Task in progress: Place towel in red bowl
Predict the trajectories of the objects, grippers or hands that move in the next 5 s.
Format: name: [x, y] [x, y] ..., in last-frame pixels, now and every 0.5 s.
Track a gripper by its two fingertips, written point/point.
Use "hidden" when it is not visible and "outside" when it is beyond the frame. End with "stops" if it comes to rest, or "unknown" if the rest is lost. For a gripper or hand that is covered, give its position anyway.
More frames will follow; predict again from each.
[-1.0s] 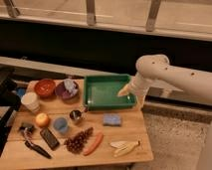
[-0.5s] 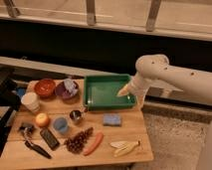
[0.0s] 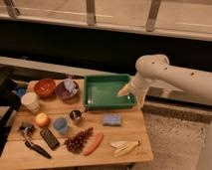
robot's right gripper: [122, 96]/[143, 105] [122, 96]/[143, 106] [122, 96]/[143, 106] [113, 94]/[135, 101] [94, 90]/[116, 95] [95, 90]/[117, 95] [84, 78]/[106, 82] [65, 67]/[87, 70] [55, 67]/[78, 69] [55, 69]/[77, 72] [51, 77]/[72, 80]

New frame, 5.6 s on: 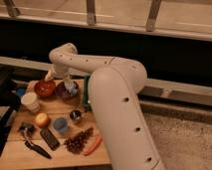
light blue towel: [71, 86] [71, 86] [71, 87] [70, 87] [68, 87] [62, 82] [47, 74] [42, 77] [47, 83] [48, 85] [47, 86]
robot's right gripper: [51, 78]/[71, 81] [56, 84]/[76, 88] [60, 87]/[79, 92] [65, 89]/[75, 92] [69, 90]/[70, 90] [64, 81]/[65, 81] [45, 71]/[47, 71] [41, 73]/[43, 73] [45, 81]/[51, 82] [43, 82]/[58, 85] [44, 82]/[59, 85]

